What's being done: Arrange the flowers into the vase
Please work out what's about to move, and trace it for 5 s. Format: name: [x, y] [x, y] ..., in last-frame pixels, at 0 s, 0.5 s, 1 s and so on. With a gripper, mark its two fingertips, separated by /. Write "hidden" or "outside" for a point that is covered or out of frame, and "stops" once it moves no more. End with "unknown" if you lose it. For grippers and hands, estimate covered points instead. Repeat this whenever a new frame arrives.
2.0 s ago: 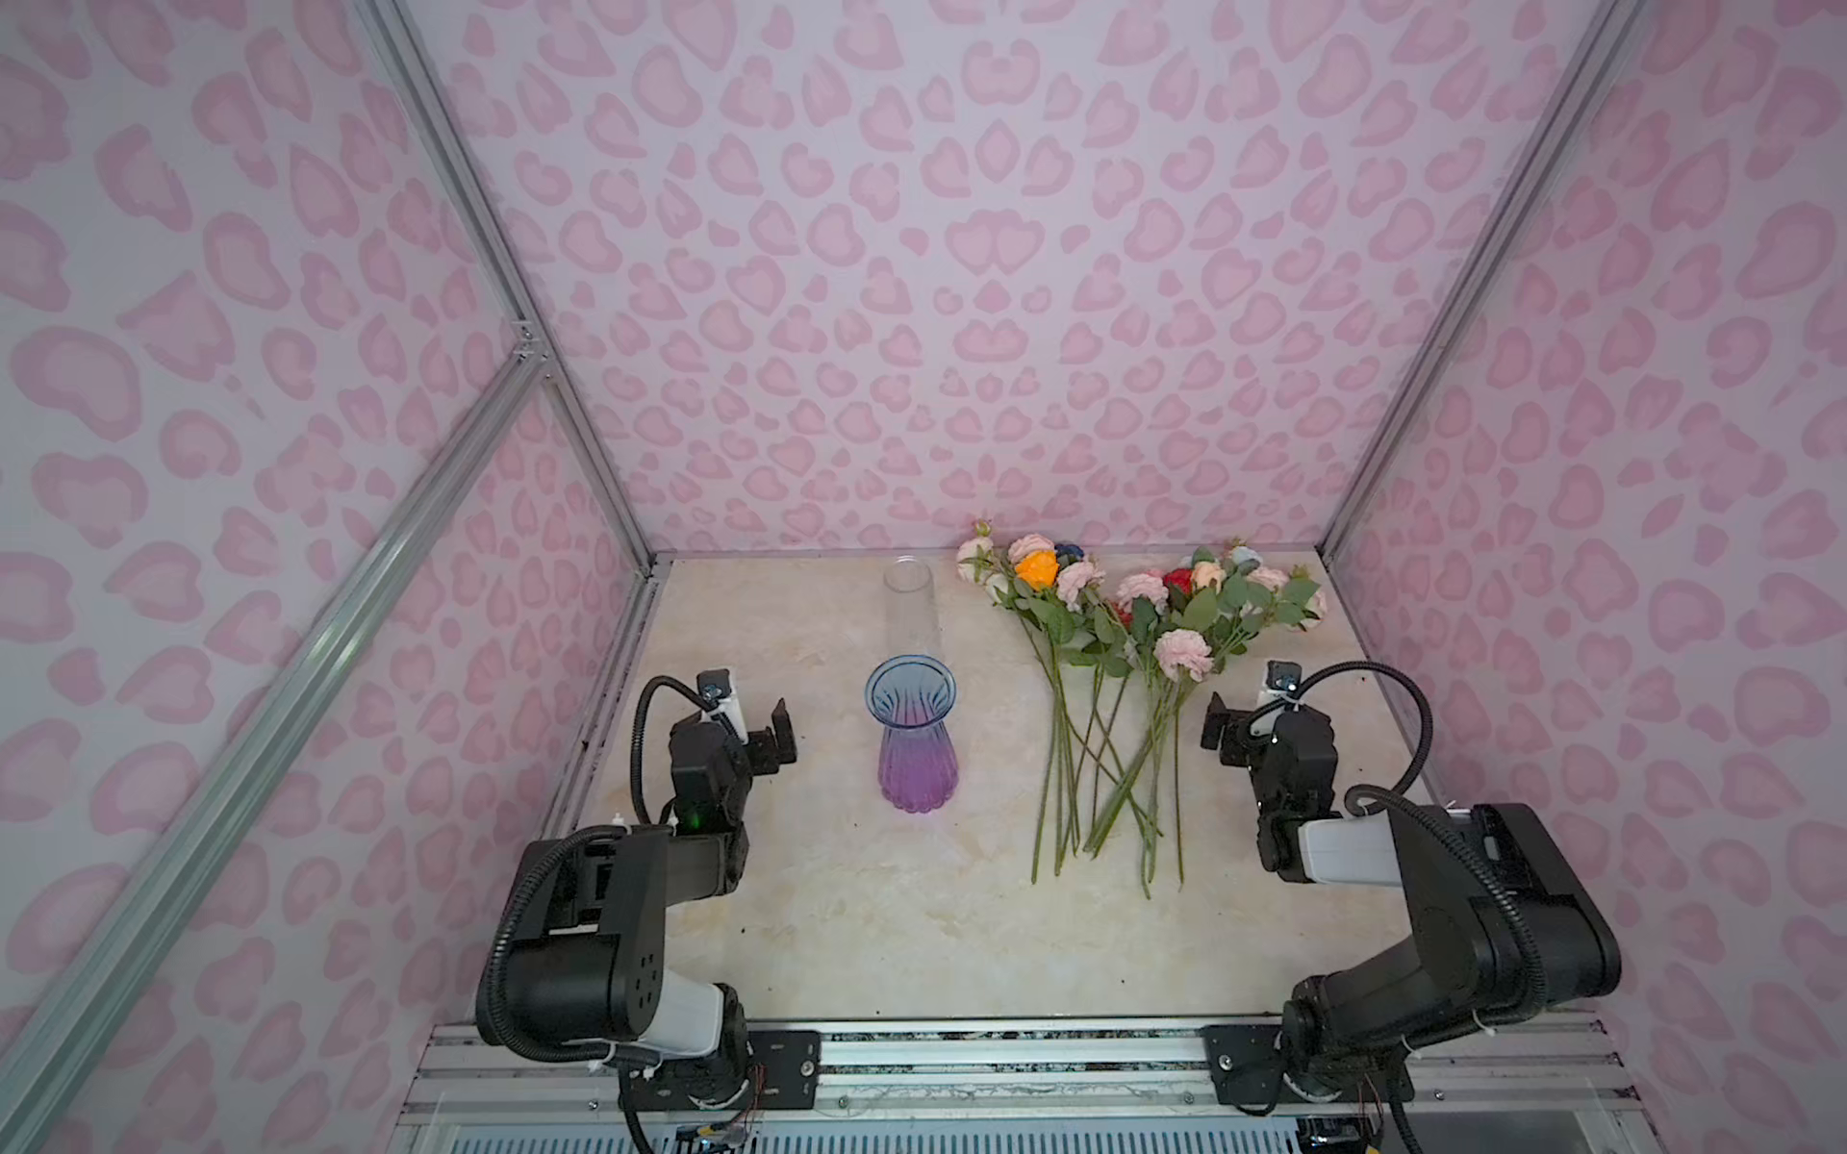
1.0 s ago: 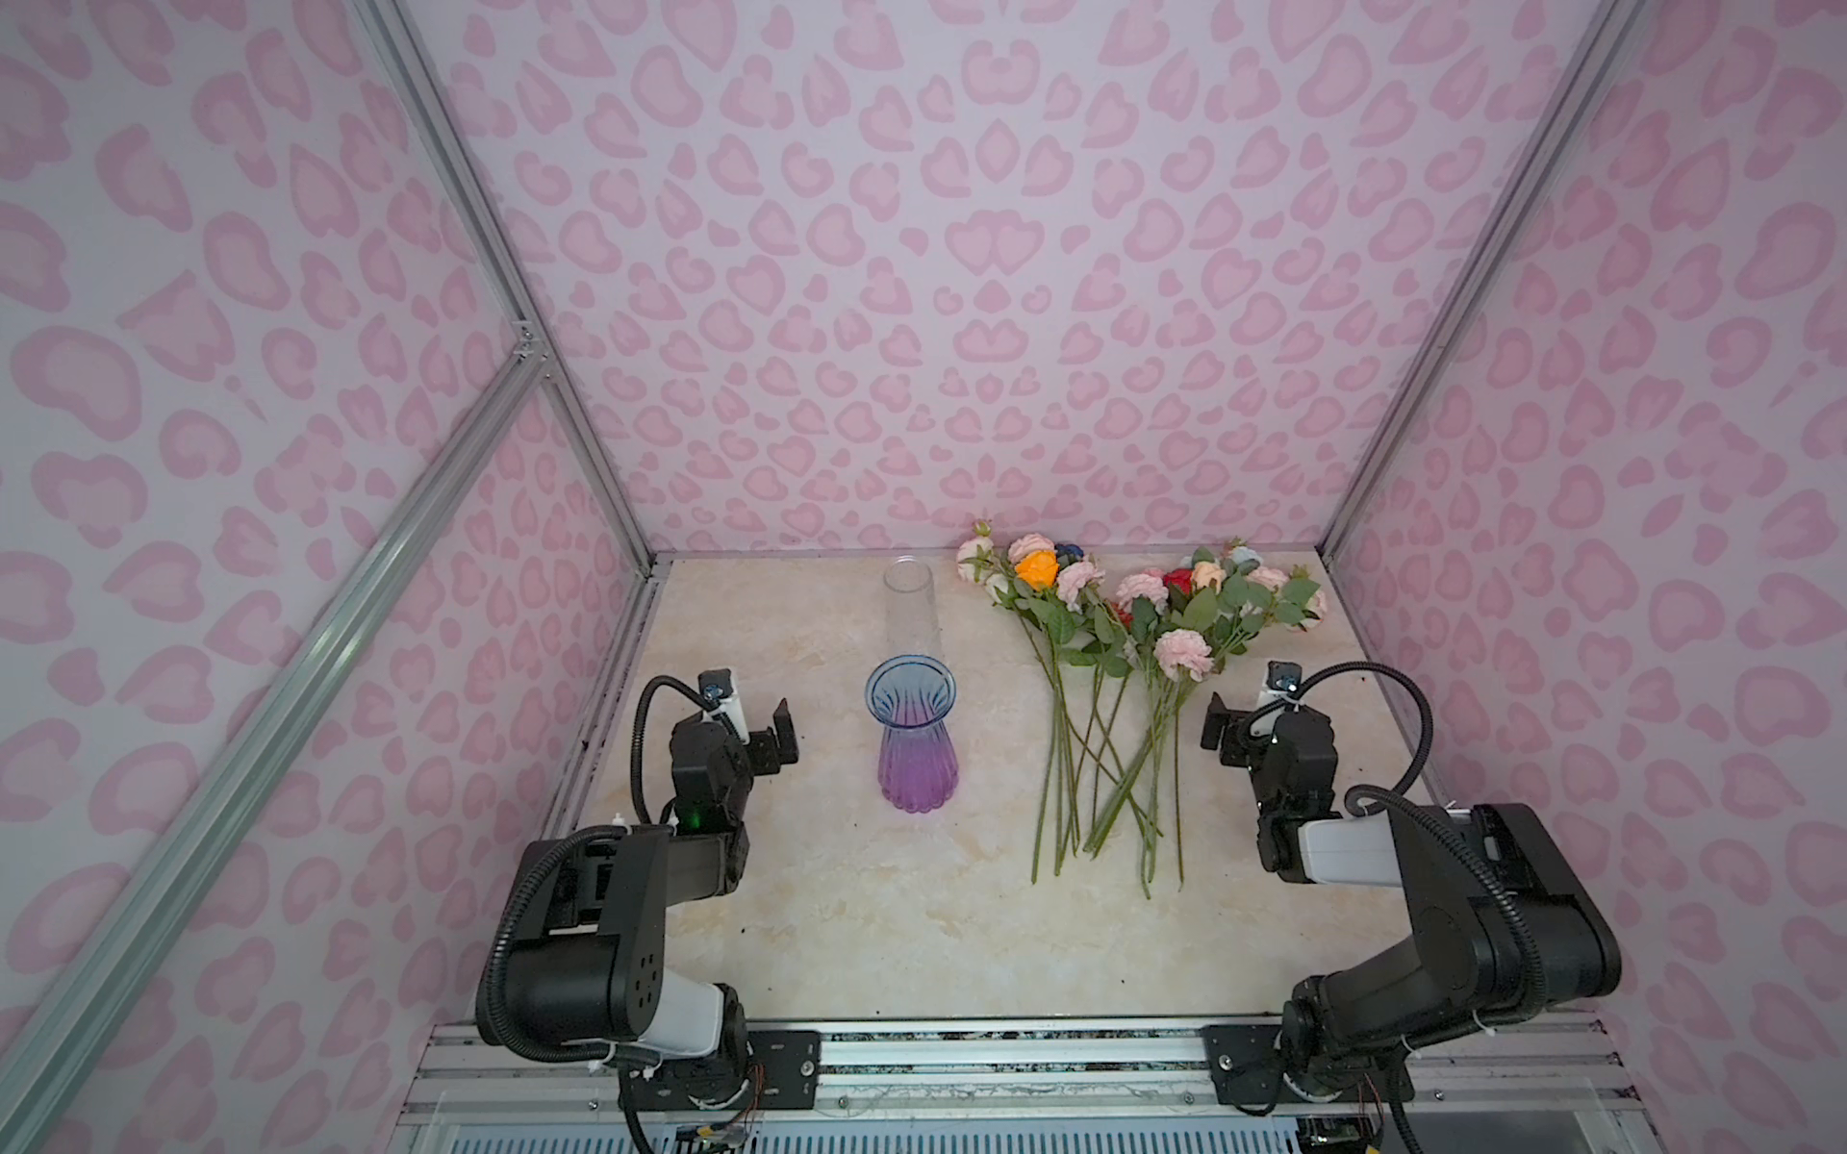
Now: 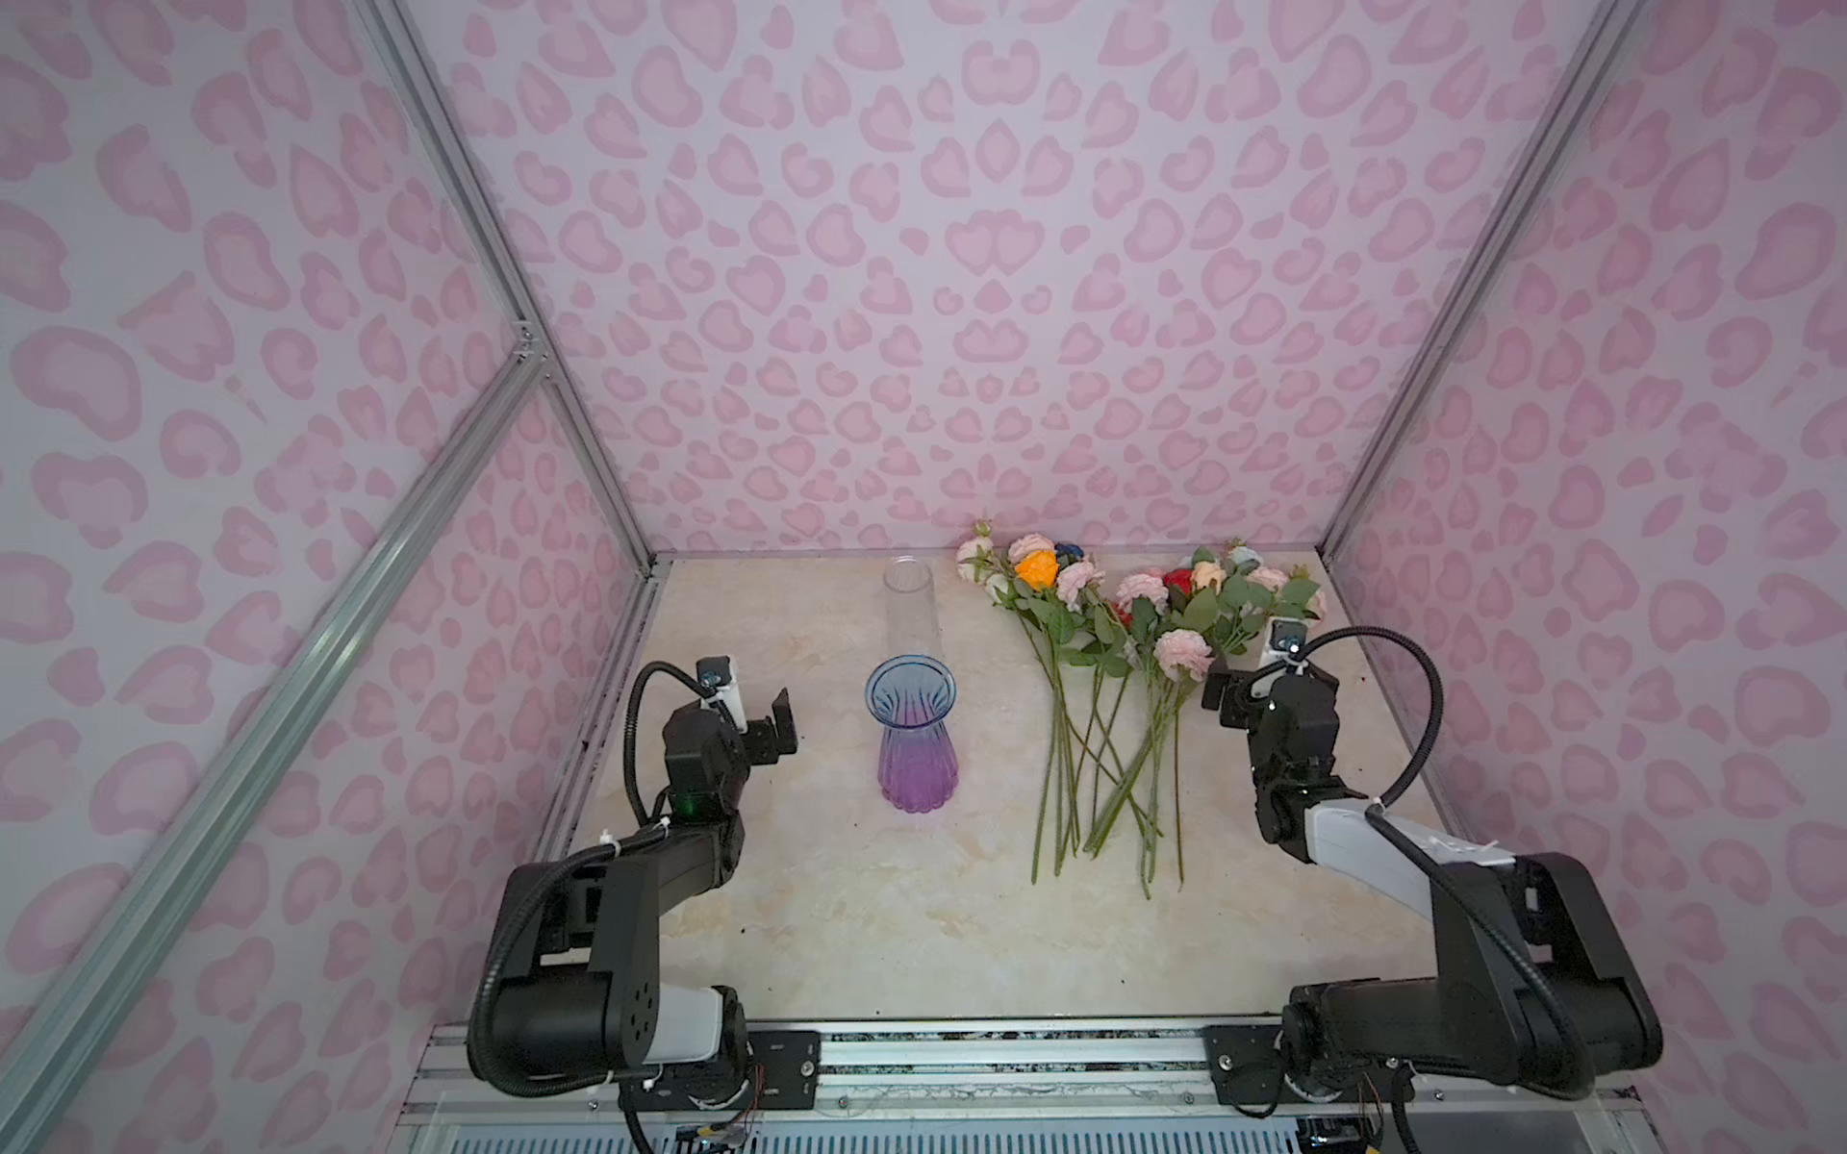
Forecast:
pink peony stem with two blooms: [1180, 675] [1180, 675] [1180, 675] [1180, 675] [1180, 675] [1180, 674] [1180, 672] [1185, 663] [1196, 648] [1214, 618] [1179, 565]
robot's left gripper: [717, 691]/[787, 689] [637, 600]/[711, 568] [698, 585]/[738, 541] [775, 659]/[807, 623] [783, 746]/[818, 714] [814, 752]/[853, 725] [825, 753]/[865, 729] [836, 757]/[875, 736] [845, 762]/[885, 742] [834, 755]/[879, 733] [763, 685]/[817, 670]
robot's right gripper: [1225, 651]/[1304, 660] [1269, 569]/[1317, 588] [1053, 623]/[1086, 622] [971, 667]/[1005, 658] [1164, 679]/[1190, 682] [1171, 708]/[1193, 716] [1164, 711]/[1171, 714] [1170, 701]/[1172, 702] [1184, 682]/[1185, 683] [1212, 637]/[1214, 638] [1163, 607]/[1164, 607]

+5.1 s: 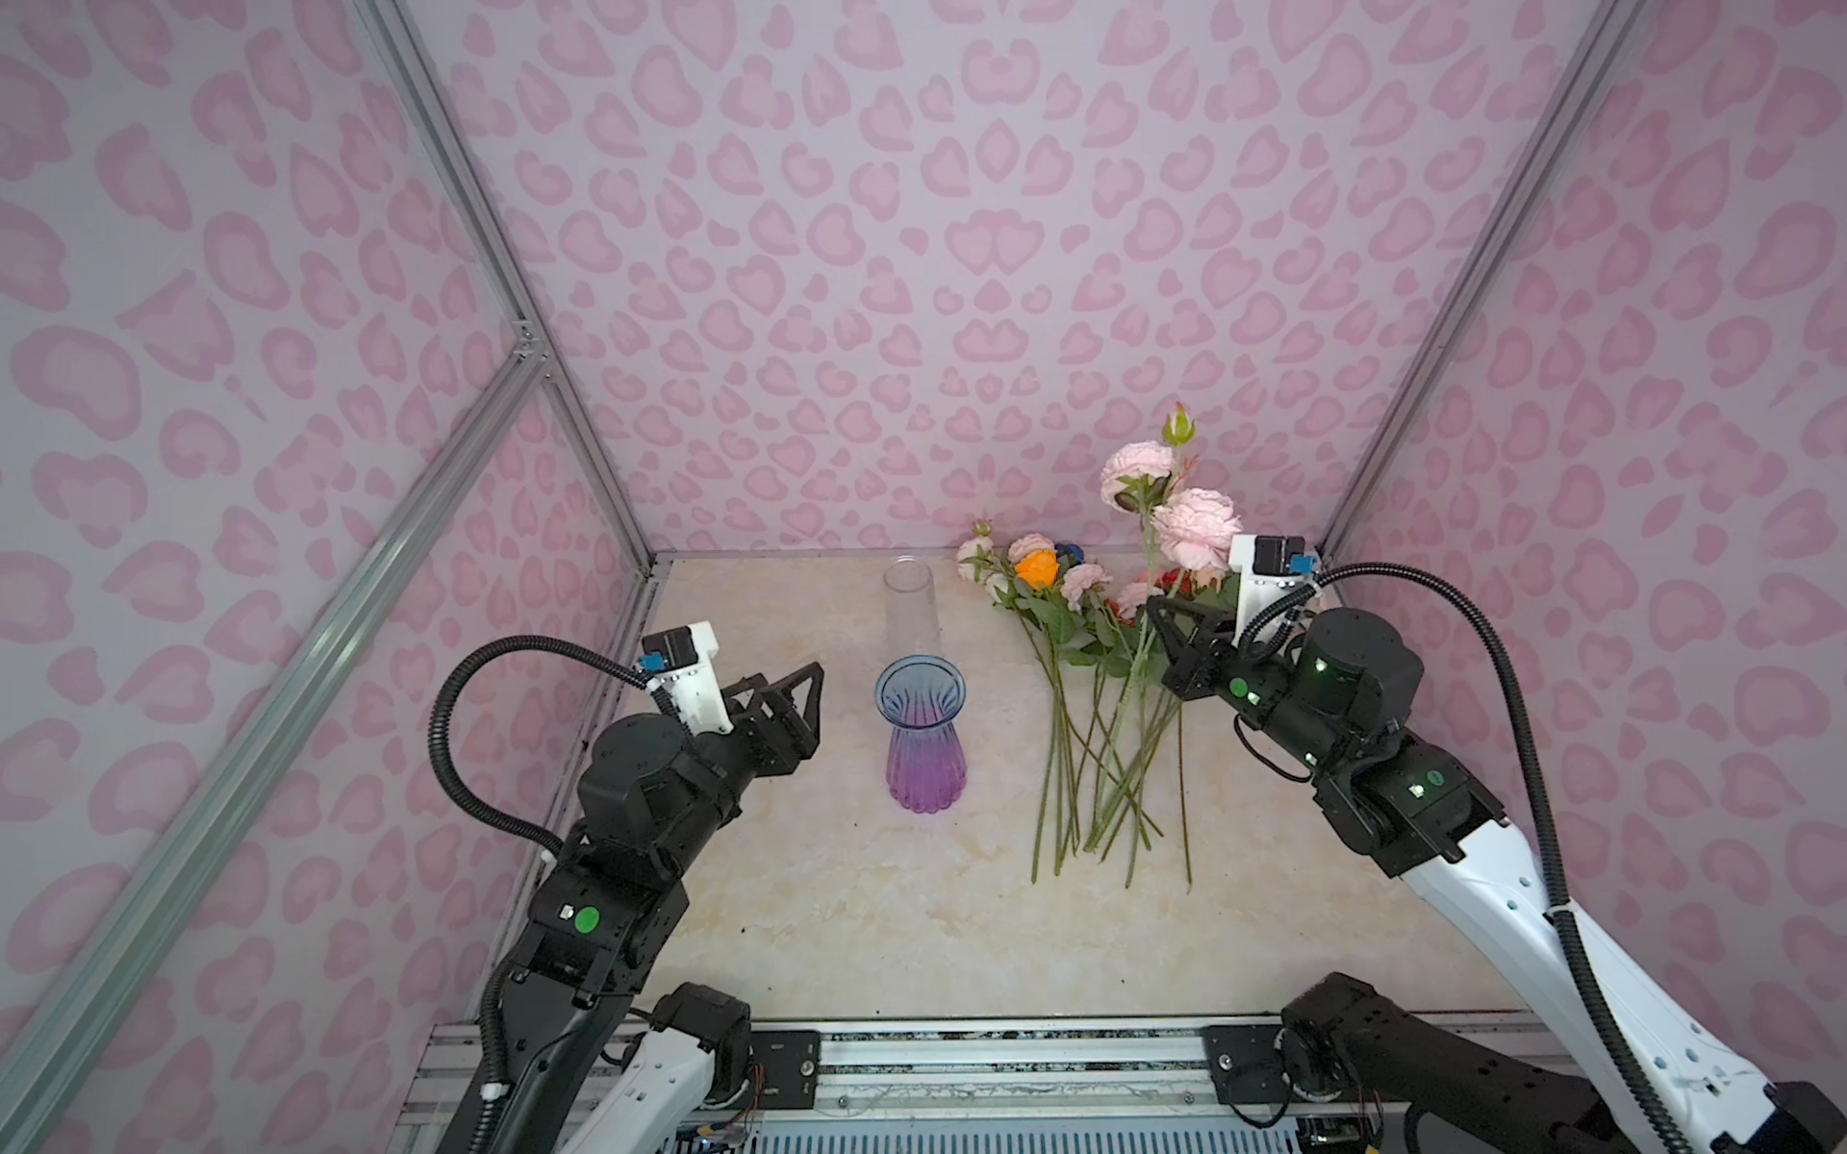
pink peony stem with two blooms: [1169, 554] [1079, 516] [1034, 516] [1000, 501] [930, 441] [941, 460] [939, 507] [931, 568] [933, 603] stops
robot's left gripper: [772, 676]/[824, 669] [974, 673]/[1013, 717] [1018, 664]/[1041, 689] [1016, 642]/[1019, 645] [940, 563]/[945, 566] [941, 573]/[946, 575] [946, 626]/[950, 627] [929, 650]/[946, 655] [917, 675]/[940, 683] [829, 706]/[870, 709] [825, 793]/[873, 788]
robot's right gripper: [1148, 600]/[1149, 600] [1060, 582]/[1062, 581] [1034, 590]/[1036, 589] [1028, 606]/[1057, 585] [1125, 641]/[1169, 623] [1140, 641]/[1187, 630] [1135, 646]/[1181, 637] [1128, 651]/[1173, 643] [1126, 651]/[1171, 644] [1154, 656]/[1170, 657] [1143, 682]/[1166, 686]

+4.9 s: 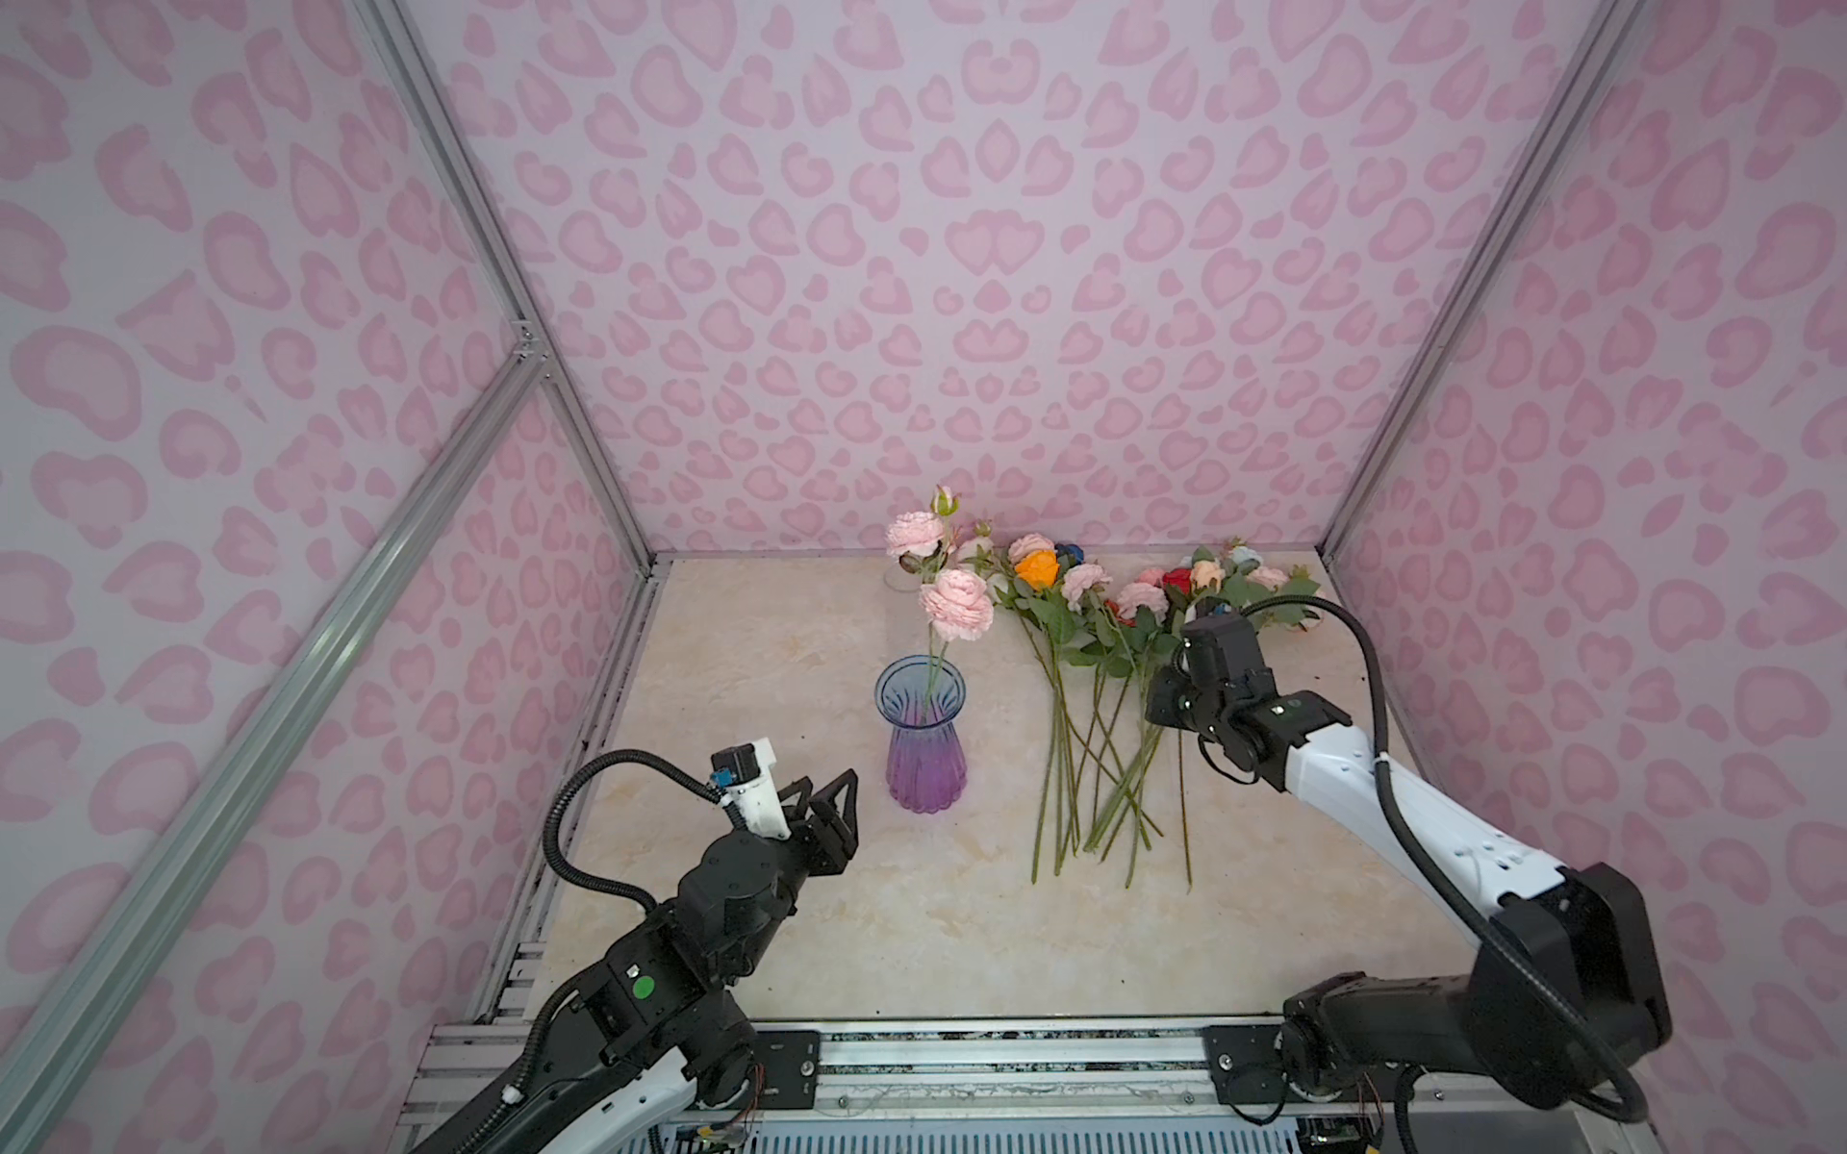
leafy pink peony stem: [1117, 643] [1117, 643] [1118, 638] [1131, 607] [1161, 553] [1163, 508] [1109, 497] [1054, 505] [1019, 492] [984, 478] [950, 453]
robot's left gripper: [814, 782]/[856, 776] [832, 799]/[889, 793] [834, 802]/[891, 797] [836, 798]/[892, 794] [856, 786]/[909, 795] [910, 761]/[946, 789] [1017, 713]/[1056, 758] [1050, 704]/[1086, 744] [1078, 709]/[1079, 711] [1018, 658]/[1022, 661] [940, 591]/[944, 593]
robot's right gripper: [1153, 684]/[1174, 688] [1132, 710]/[1152, 713] [1140, 725]/[1143, 726] [1144, 676]/[1147, 677] [1168, 646]/[1170, 647] [1172, 636]/[1175, 635] [1089, 669]/[1092, 667] [1066, 678]/[1068, 676] [1062, 681]/[1064, 679] [1075, 686]/[1090, 670] [1092, 684]/[1110, 670]

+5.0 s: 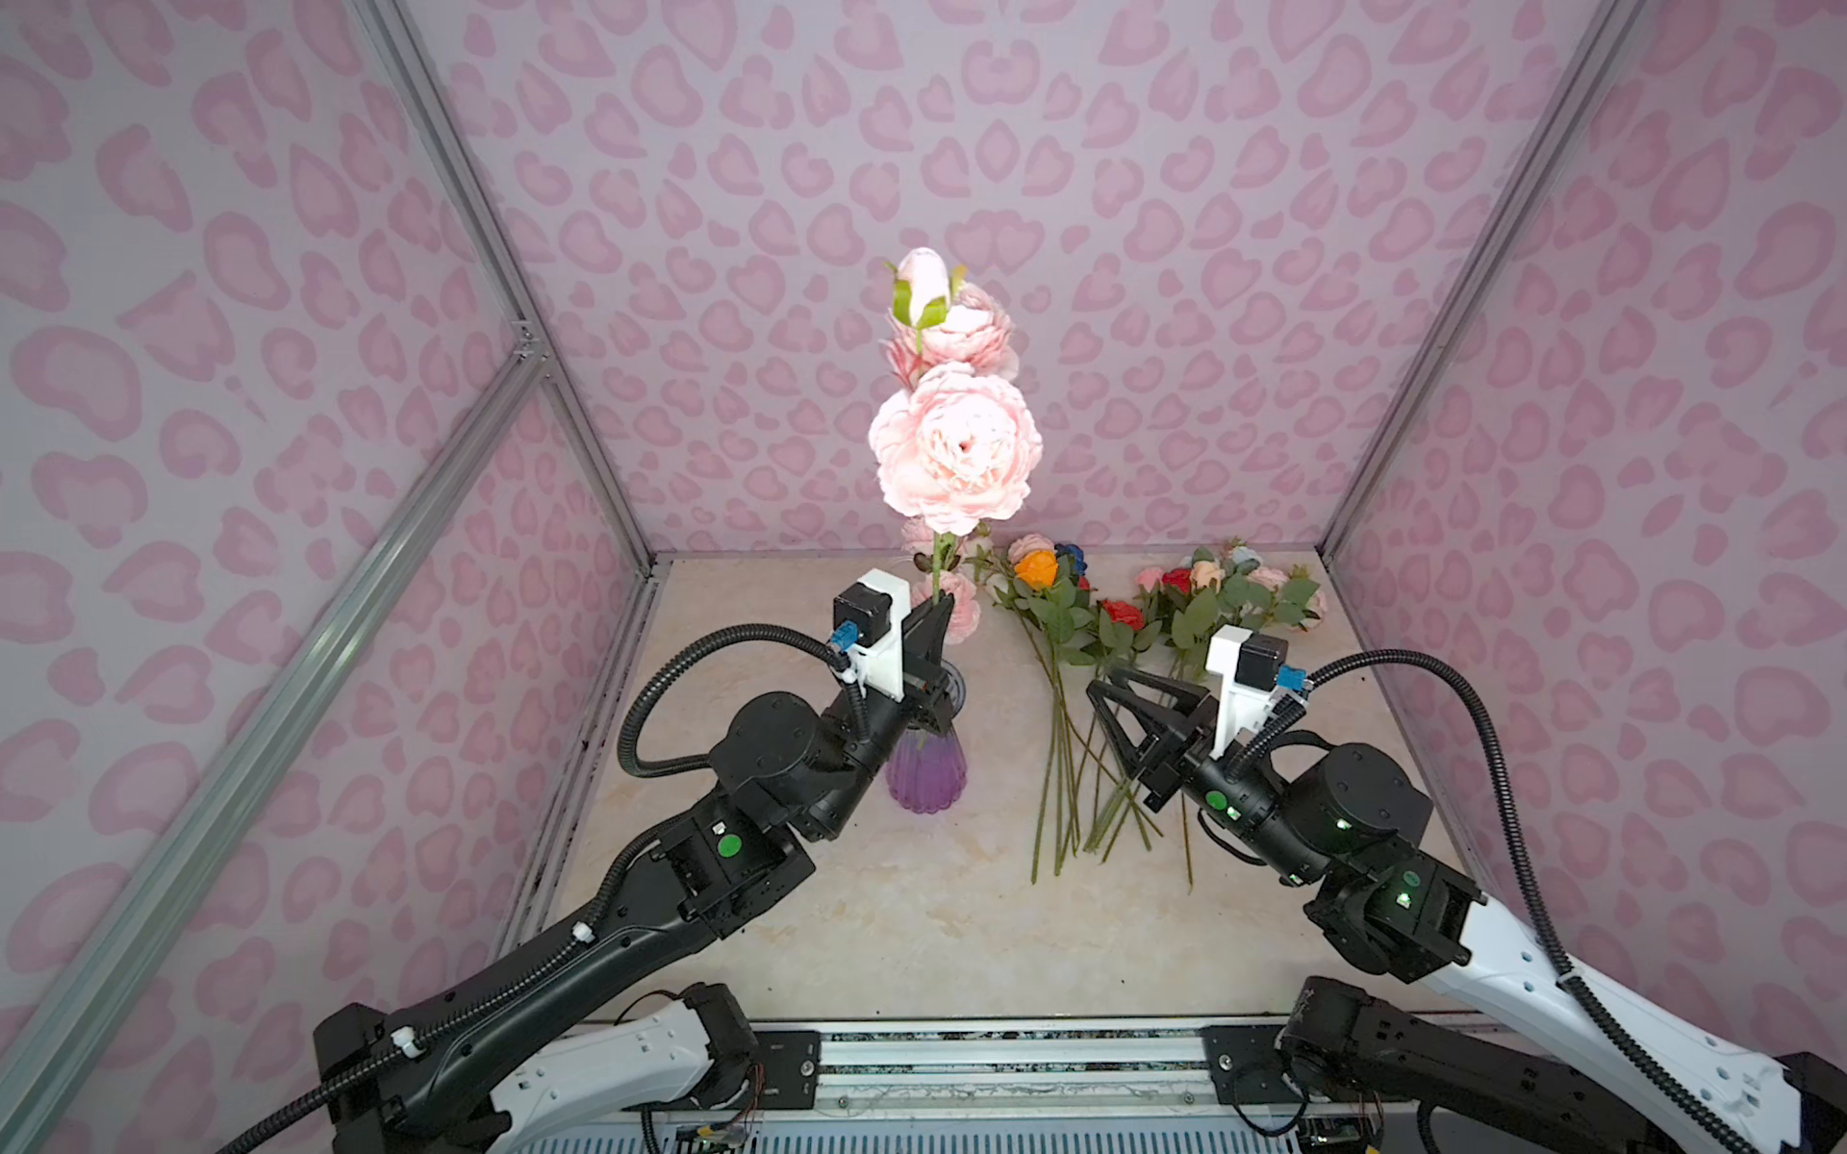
leafy pink peony stem: [950, 453] [834, 398] [822, 470] [857, 493] [849, 586] [823, 597] [808, 616] [802, 640] [793, 645] [785, 649] [779, 651]
robot's left gripper: [939, 591]/[944, 592] [895, 550]/[899, 550] [905, 586]/[908, 586] [914, 615]/[918, 616] [915, 637]/[929, 638] [904, 652]/[936, 656] [878, 684]/[922, 690] [893, 695]/[942, 706] [887, 716]/[935, 731] [927, 733]/[968, 754] [914, 730]/[949, 755]

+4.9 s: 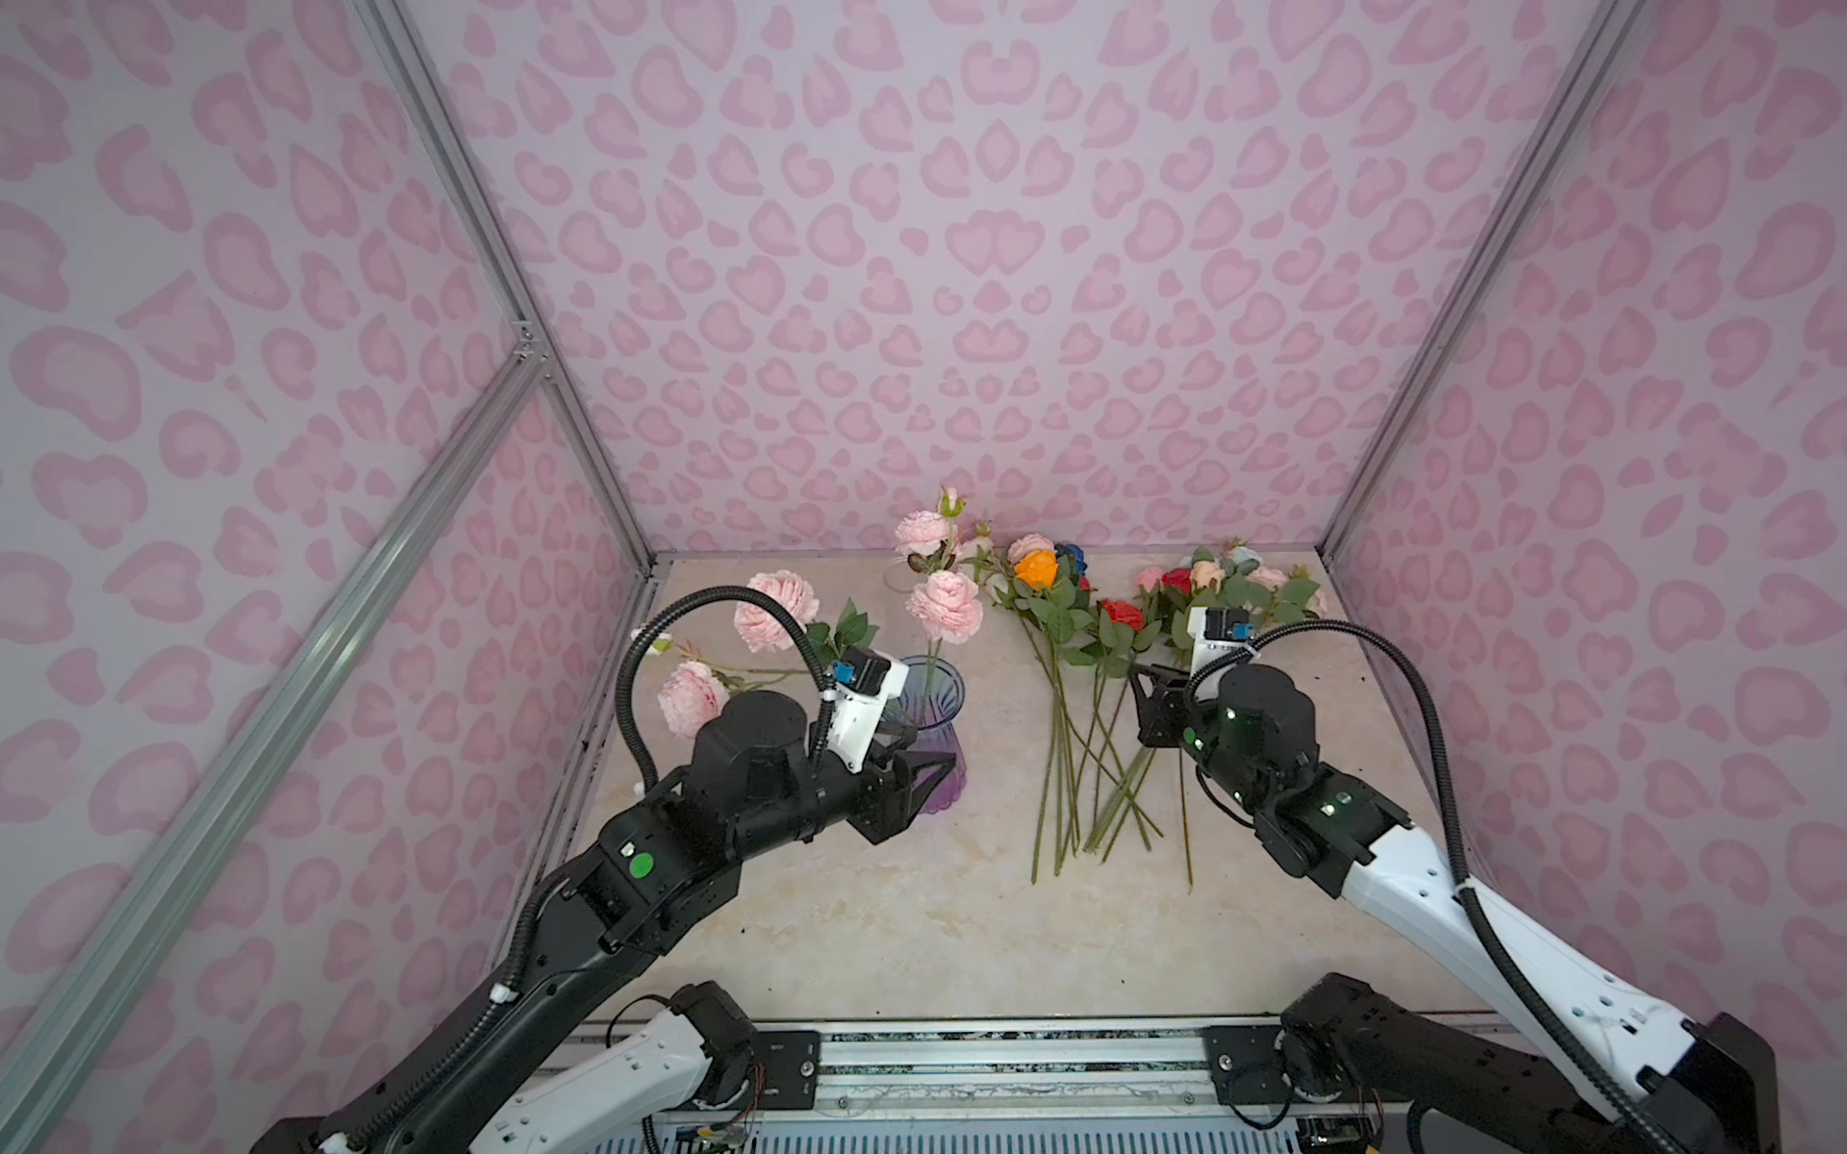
orange rose: [1045, 646] [1045, 646] [1045, 646] [1045, 646] [1053, 638] [1085, 594] [1105, 549] [1094, 461] [1017, 386] [925, 375] [895, 485]
robot's left gripper: [917, 733]/[952, 758] [961, 713]/[989, 736] [950, 708]/[983, 727] [911, 729]/[945, 747] [908, 731]/[943, 749] [901, 731]/[936, 748] [863, 716]/[899, 731] [864, 754]/[899, 767] [865, 769]/[898, 778] [846, 776]/[878, 781] [847, 778]/[879, 782]
robot's right gripper: [1130, 669]/[1146, 671] [1110, 676]/[1125, 679] [1076, 679]/[1089, 682] [1050, 666]/[1060, 667] [1062, 656]/[1063, 656] [1085, 622]/[1086, 623] [1105, 607]/[1106, 607] [1079, 540]/[1081, 540] [1020, 422]/[1021, 422] [926, 455]/[928, 454] [915, 552]/[916, 551]

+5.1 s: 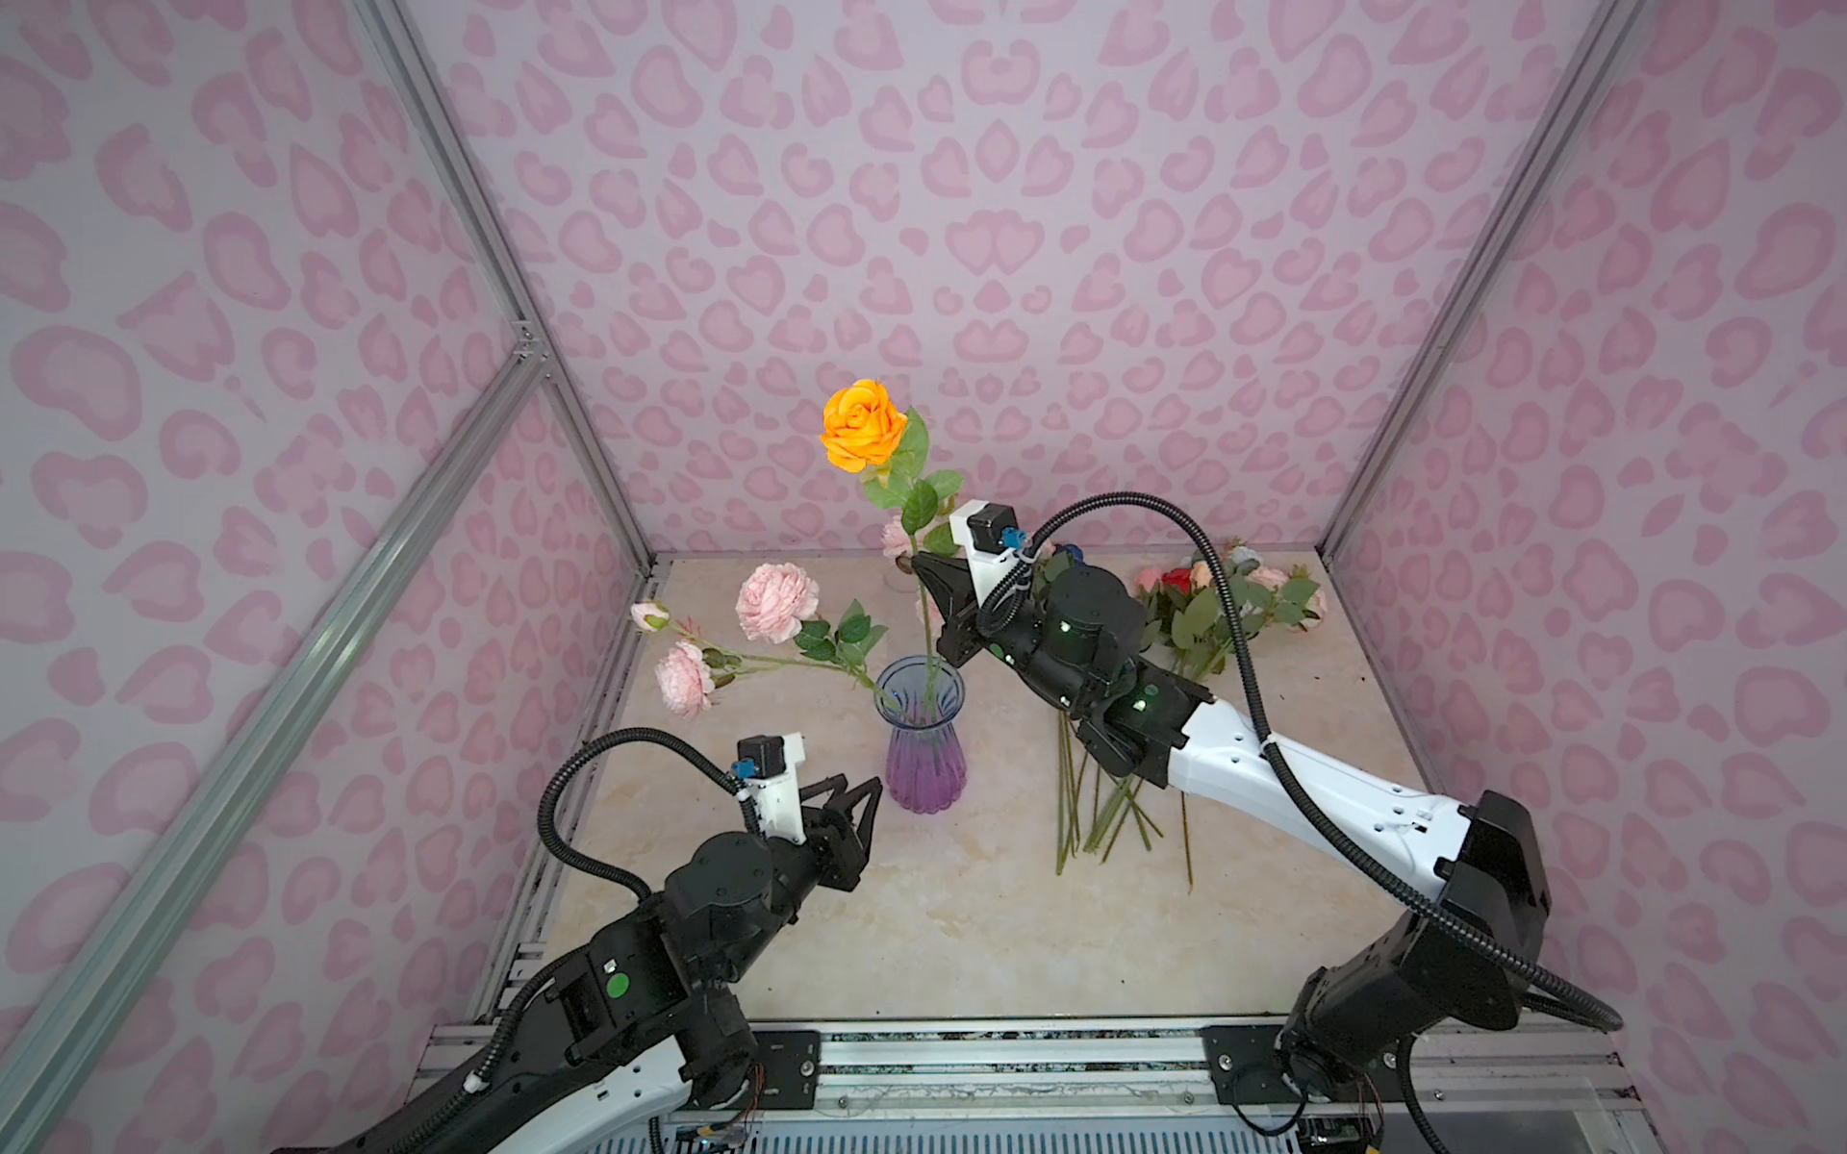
orange rose: [892, 508] [874, 560] [839, 556] stops
pale pink and cream flower stem: [1025, 603] [1025, 603] [1025, 603] [1025, 603] [1025, 603] [1025, 603] [1027, 603] [1035, 587] [1048, 561] [1064, 539] [1081, 517]
robot's left gripper: [848, 778]/[880, 782] [849, 779]/[881, 783] [853, 781]/[886, 785] [859, 789]/[891, 793] [859, 816]/[891, 819] [862, 839]/[893, 839] [860, 840]/[891, 837] [862, 834]/[893, 832] [862, 828]/[893, 826] stops
robot's right gripper: [914, 562]/[916, 561] [904, 604]/[910, 600] [918, 622]/[932, 613] [950, 649]/[963, 640] [1056, 631]/[1074, 628] [1043, 654]/[1059, 653] [1042, 655]/[1057, 654] [1057, 641]/[1060, 641] [1065, 634]/[1068, 634] [1088, 639]/[1091, 640] [1110, 635]/[1113, 635]

